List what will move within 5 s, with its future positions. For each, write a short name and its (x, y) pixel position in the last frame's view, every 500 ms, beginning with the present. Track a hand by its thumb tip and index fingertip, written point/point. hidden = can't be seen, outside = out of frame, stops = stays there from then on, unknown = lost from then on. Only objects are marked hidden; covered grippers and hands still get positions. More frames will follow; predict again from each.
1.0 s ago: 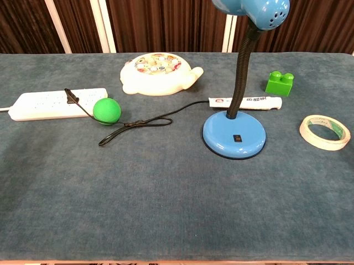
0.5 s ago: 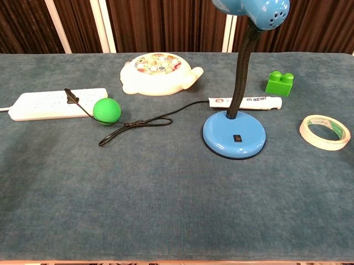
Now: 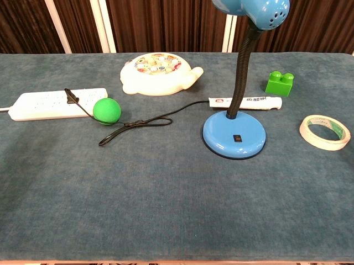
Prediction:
right robot hand: outside outside (353, 165)/(311, 109) (303, 184)/(251, 130) (289, 177)/(243, 128) (288, 183)/(243, 134) (281, 186)/(235, 138) (280, 187)/(235, 137) (282, 194)/(236, 140) (294, 184)/(244, 131) (339, 150)/(279, 97)

